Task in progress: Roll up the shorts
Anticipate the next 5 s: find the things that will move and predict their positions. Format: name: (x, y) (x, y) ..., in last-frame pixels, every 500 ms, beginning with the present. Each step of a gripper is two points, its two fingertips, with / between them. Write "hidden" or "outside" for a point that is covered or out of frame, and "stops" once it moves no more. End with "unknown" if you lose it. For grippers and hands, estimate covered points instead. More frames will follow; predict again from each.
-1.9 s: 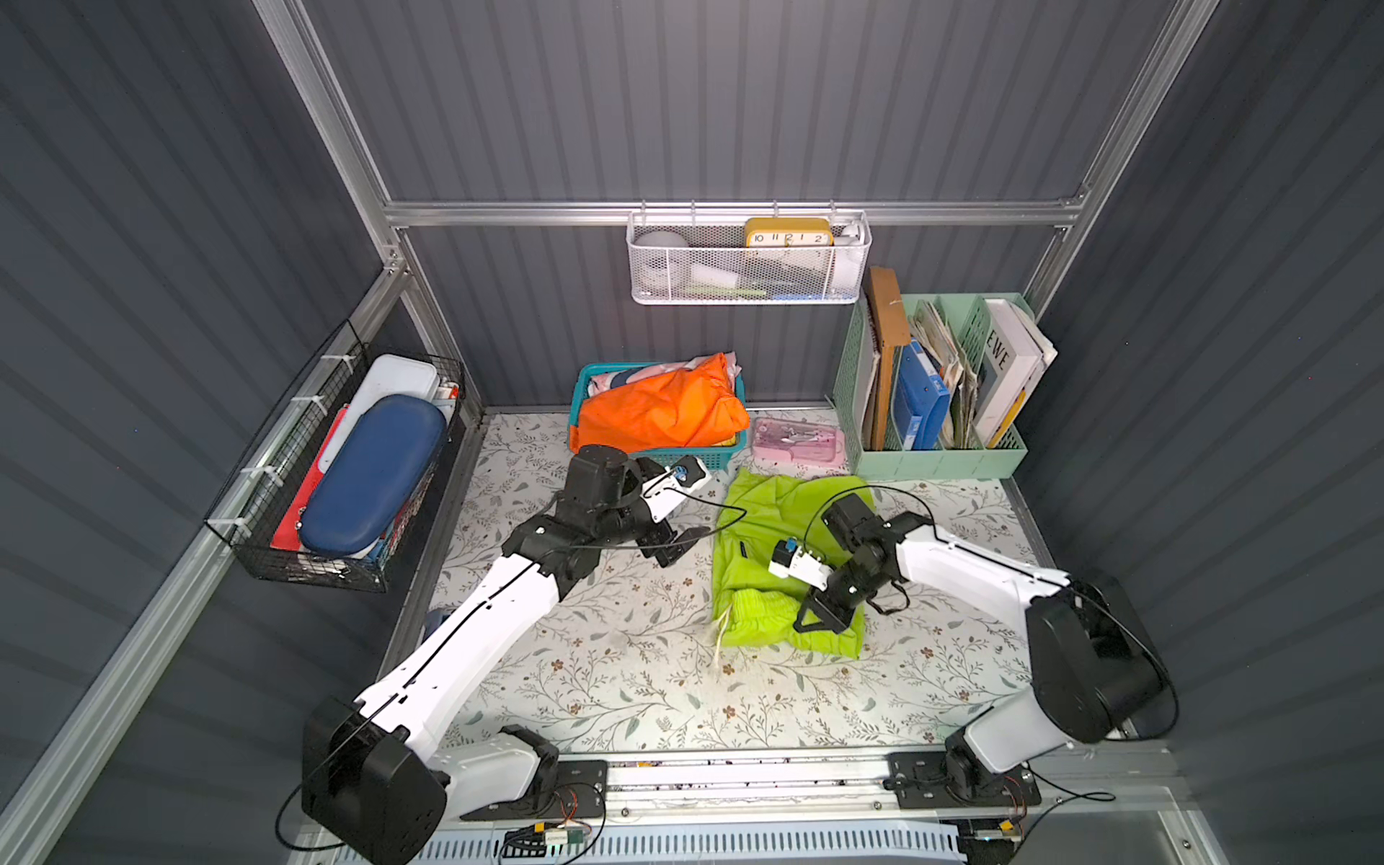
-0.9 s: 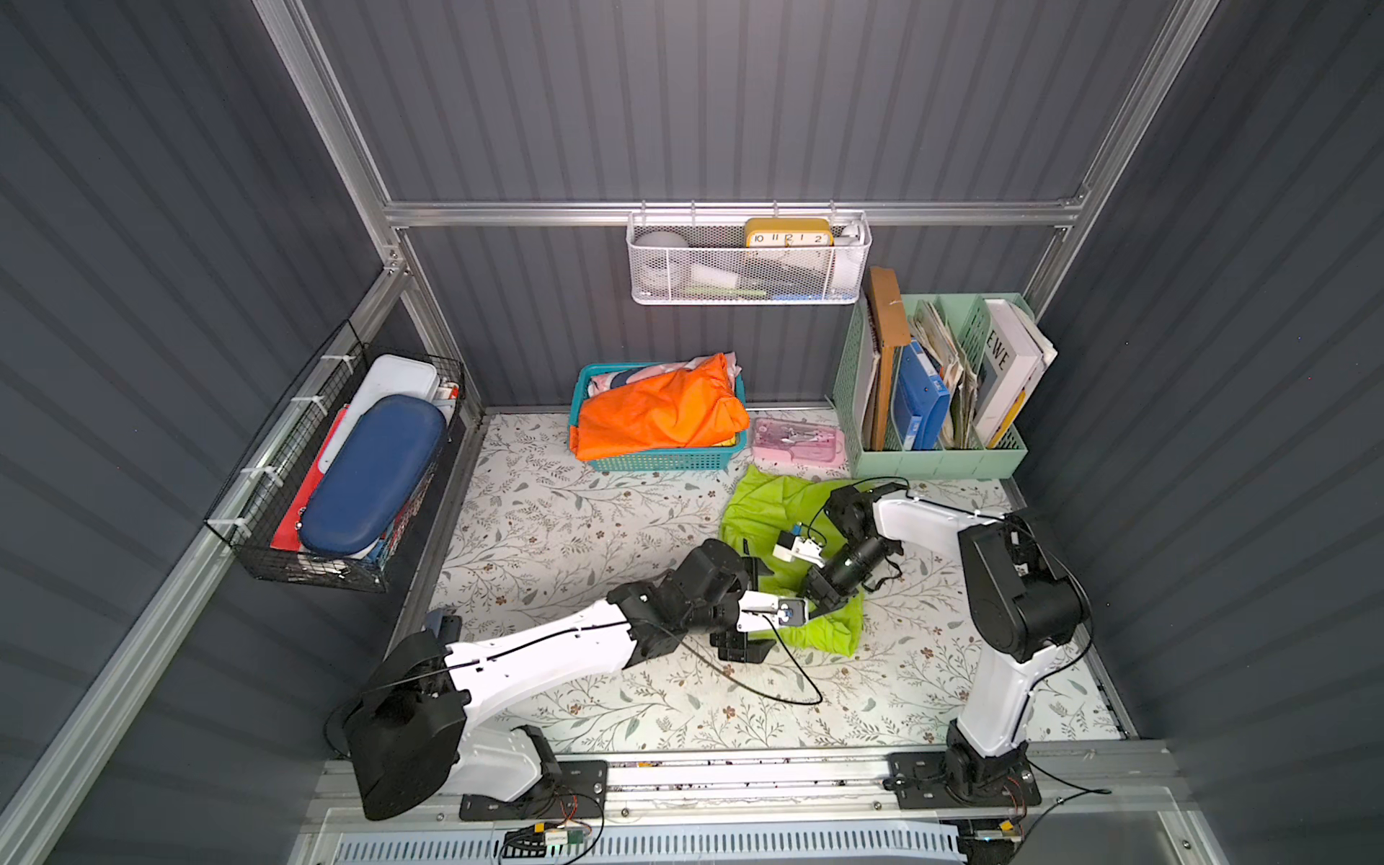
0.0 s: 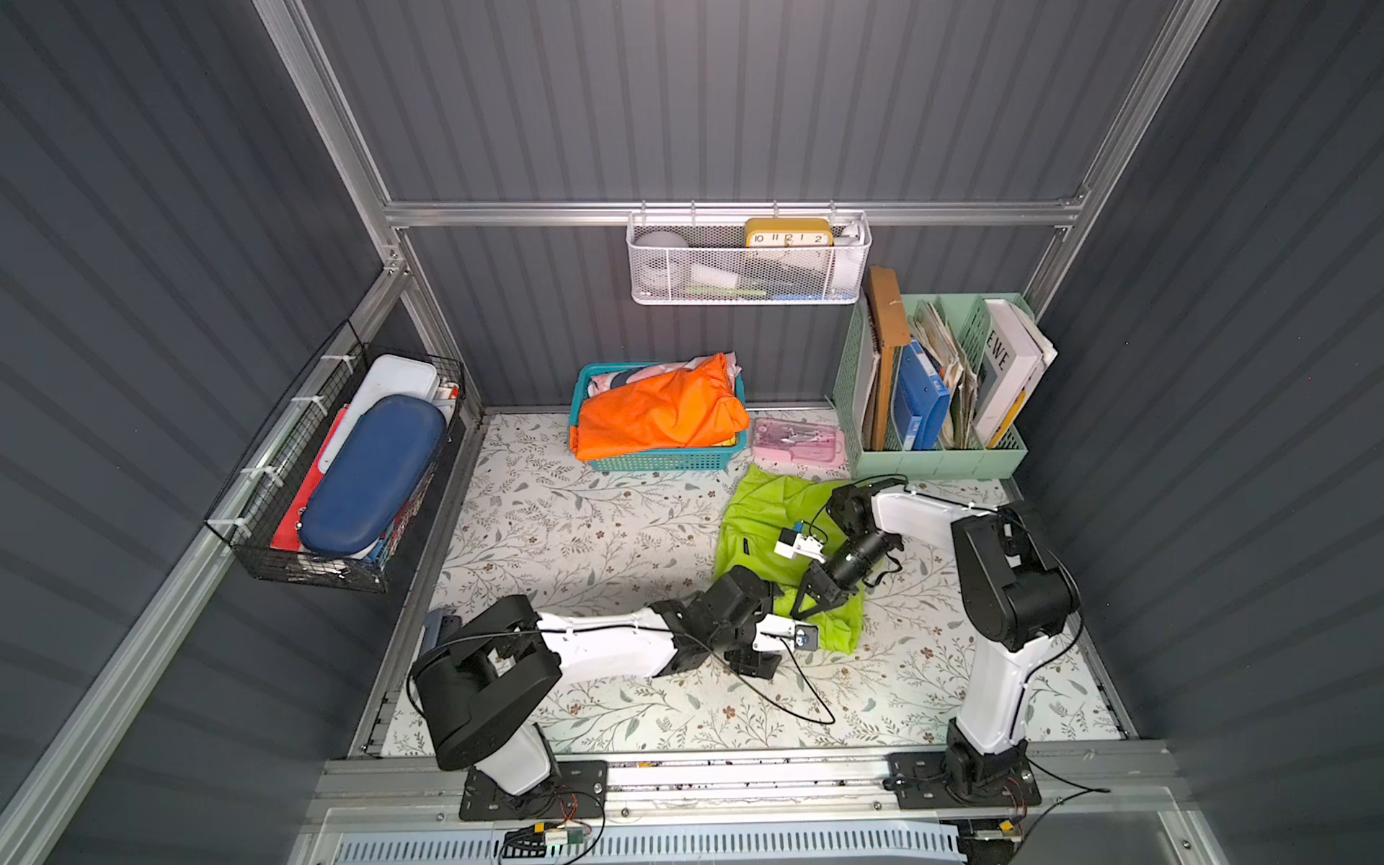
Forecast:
robot's left gripper: (782, 596)/(780, 656) (783, 595)/(781, 648) (785, 609)/(784, 627) (783, 609)/(782, 625) (771, 602)/(771, 615) (779, 614)/(781, 625) (783, 616)/(787, 625) (778, 607)/(784, 613) stops
robot's right gripper: (793, 615)/(794, 614) (794, 615)/(795, 615) (797, 618)/(798, 618) (811, 585)/(817, 581) (857, 546)/(870, 537) (878, 559)/(896, 540) (882, 622)/(898, 585) (856, 665)/(855, 627) (826, 640)/(821, 602) (816, 630)/(809, 590) (802, 598)/(802, 595)

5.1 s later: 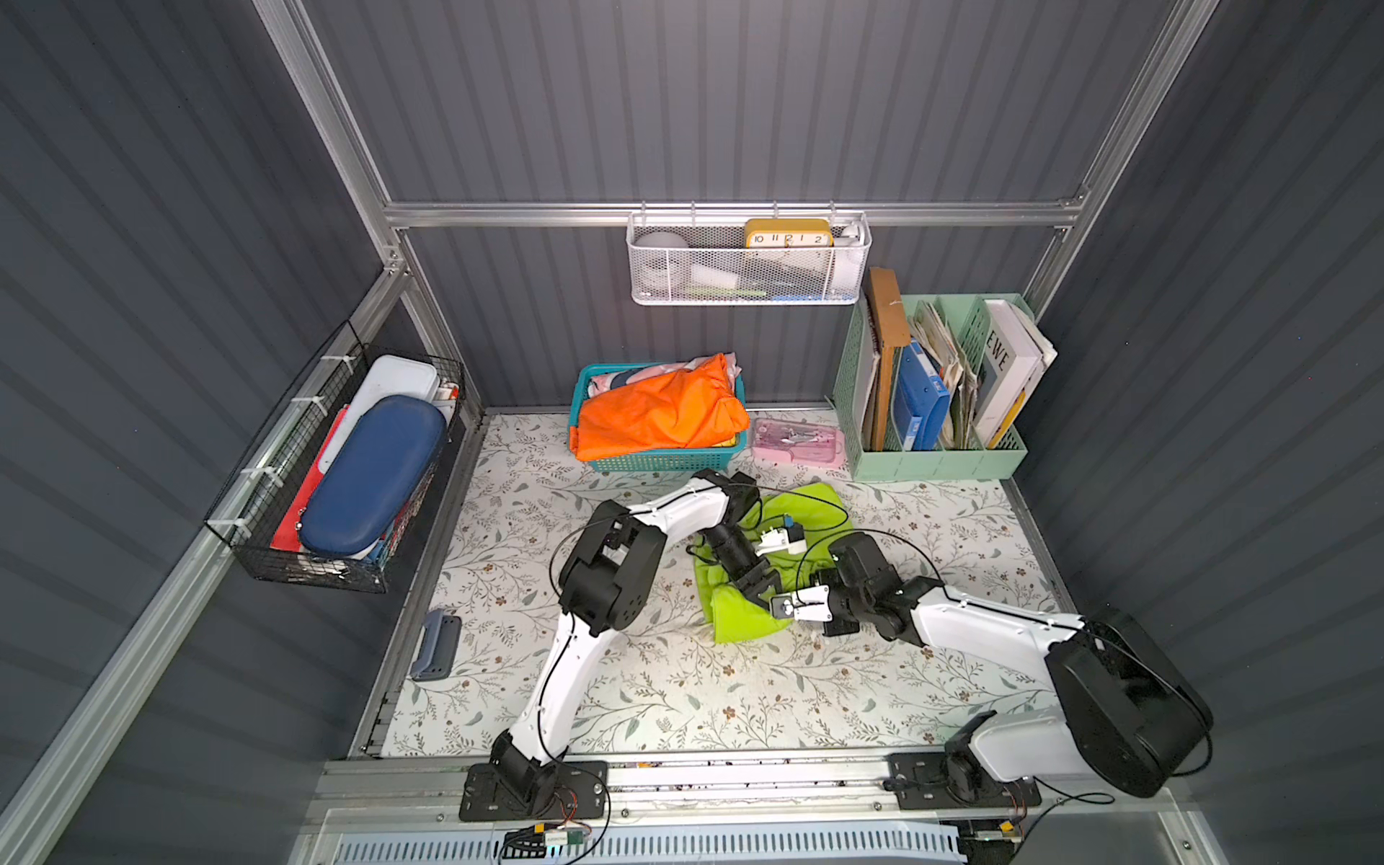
lime green shorts: (774, 562) (774, 567) (778, 578) (786, 581) (800, 580) (809, 582) (811, 582) (817, 587) (822, 588) (817, 586) (774, 569)
robot's left gripper: (769, 602)/(781, 615) (752, 586)/(771, 616) (728, 518)/(751, 559) (689, 481)/(718, 532) (729, 532)/(741, 594) (765, 572)/(761, 633) (769, 583)/(763, 642) (779, 593)/(774, 637) (783, 607)/(782, 621) (773, 607)/(773, 619) (742, 581)/(743, 592)
robot's right gripper: (801, 597)/(801, 594) (800, 612)/(799, 607) (804, 625)/(803, 620) (800, 621)/(799, 617) (794, 615)/(795, 613) (800, 615)/(801, 614) (803, 616)/(803, 614) (805, 620)/(806, 618) (810, 617)/(811, 614) (819, 587)/(822, 579) (849, 555)/(857, 544)

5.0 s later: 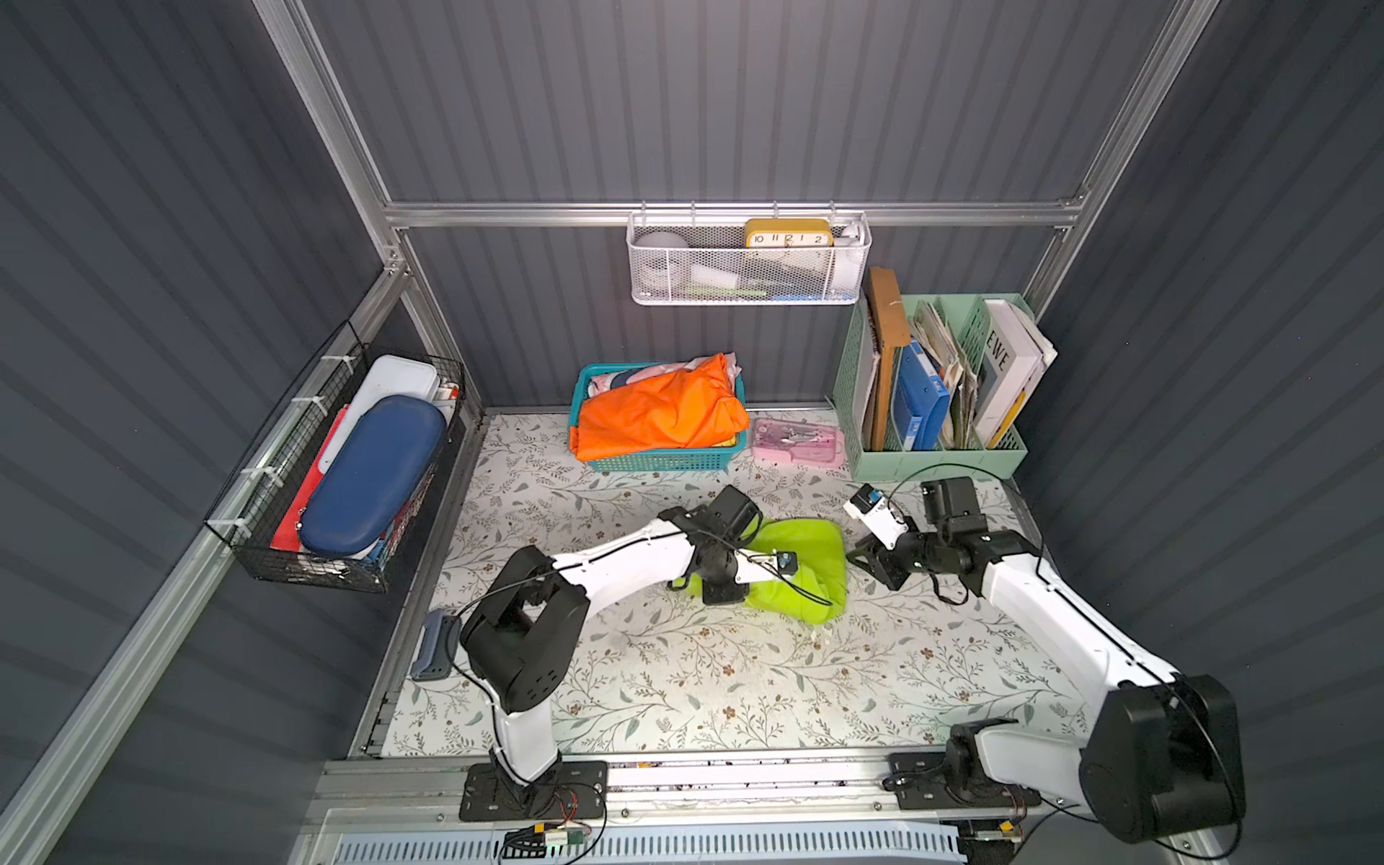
lime green shorts: (774, 569) (774, 576) (779, 583) (781, 584) (781, 584) (779, 583) (774, 579) (776, 577) (785, 590) stops
robot's left gripper: (742, 581)/(743, 592) (748, 589)/(751, 599) (763, 601)/(766, 608) (764, 606)/(768, 611) (765, 608)/(770, 612) (761, 608)/(771, 617) (752, 595)/(769, 619) (743, 573)/(764, 606) (713, 496)/(740, 537) (699, 464)/(730, 510) (705, 490)/(730, 542)
robot's right gripper: (849, 555)/(857, 544) (856, 572)/(870, 544) (838, 641)/(843, 598) (817, 636)/(810, 596) (809, 631)/(803, 593) (799, 611)/(797, 594) (795, 605)/(795, 604) (803, 609)/(803, 608) (811, 620)/(811, 619) (806, 624)/(805, 623) (799, 605)/(799, 605)

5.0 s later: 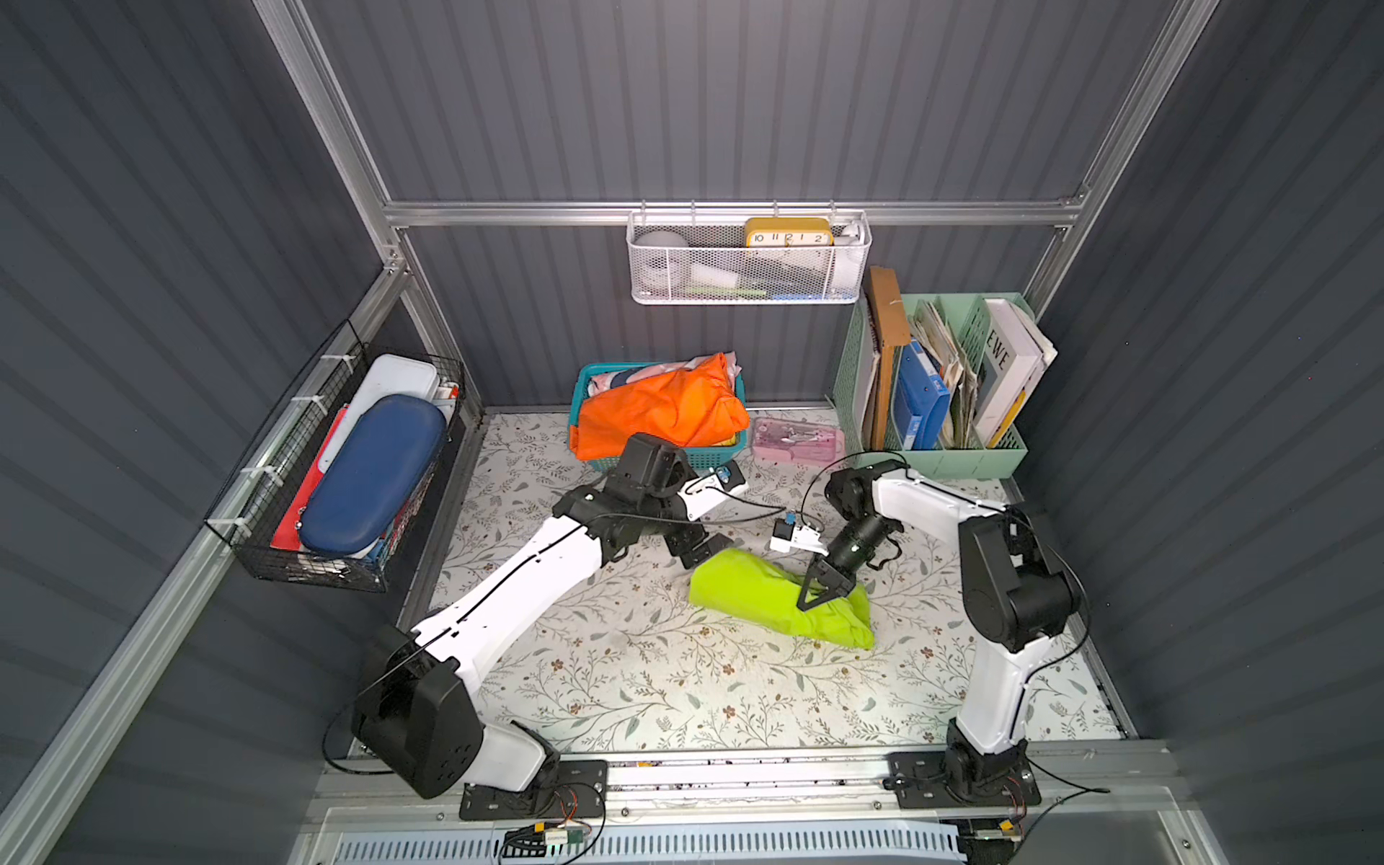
lime green shorts: (783, 599) (784, 599) (786, 599) (792, 601) (795, 601) (798, 601) (803, 598) (810, 593) (797, 594) (760, 539) (712, 402)
robot's left gripper: (705, 490)/(730, 542) (750, 526)/(759, 587) (776, 563)/(773, 623) (788, 566)/(783, 623) (785, 564)/(781, 619) (786, 573)/(783, 609) (790, 580)/(788, 600) (798, 575)/(796, 594) (784, 576)/(783, 592) (748, 523)/(749, 539) (711, 379)/(716, 394)
robot's right gripper: (799, 605)/(799, 605) (801, 593)/(801, 593) (803, 591)/(804, 591) (804, 591)/(804, 591) (804, 591)/(804, 591) (804, 591)/(804, 591) (808, 587)/(808, 587) (817, 574)/(817, 574) (841, 523)/(847, 521) (880, 510)/(890, 508) (887, 519)/(898, 515)

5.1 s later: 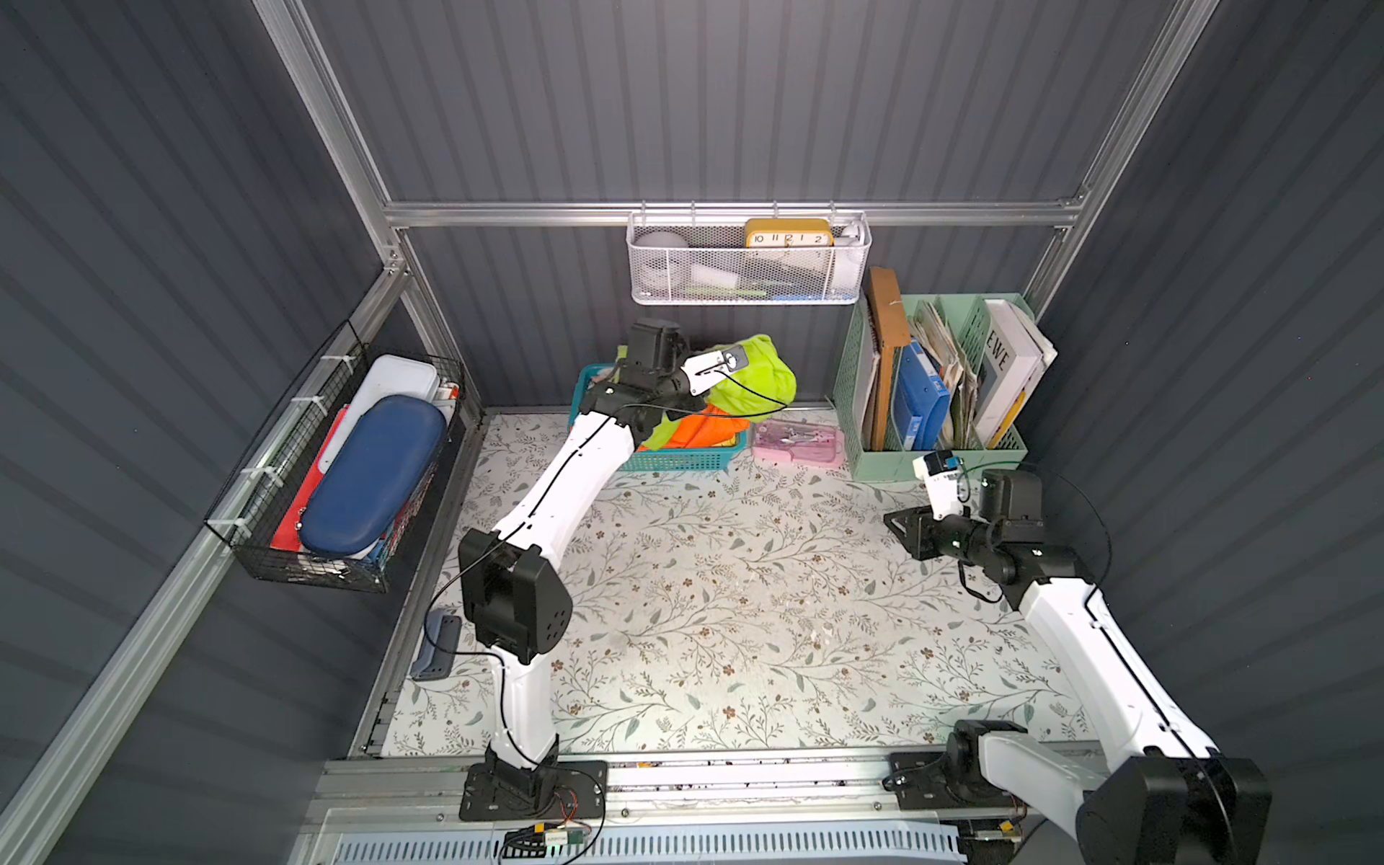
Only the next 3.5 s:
lime green shorts: (705, 383) (657, 361) (672, 398) (668, 398) stops
robot's left gripper: (698, 363)/(705, 379) (649, 354)/(656, 367) (664, 396)/(673, 416) (658, 389)/(680, 431) (660, 341)/(686, 383) (626, 324)/(668, 367) (555, 473)/(610, 482) (552, 515)/(604, 518)
robot's right gripper: (886, 518)/(897, 515) (838, 497)/(845, 494) (767, 397)/(767, 397) (704, 390)/(704, 390) (694, 402)/(694, 402) (702, 396)/(717, 391) (828, 465)/(871, 459) (884, 503)/(932, 505)

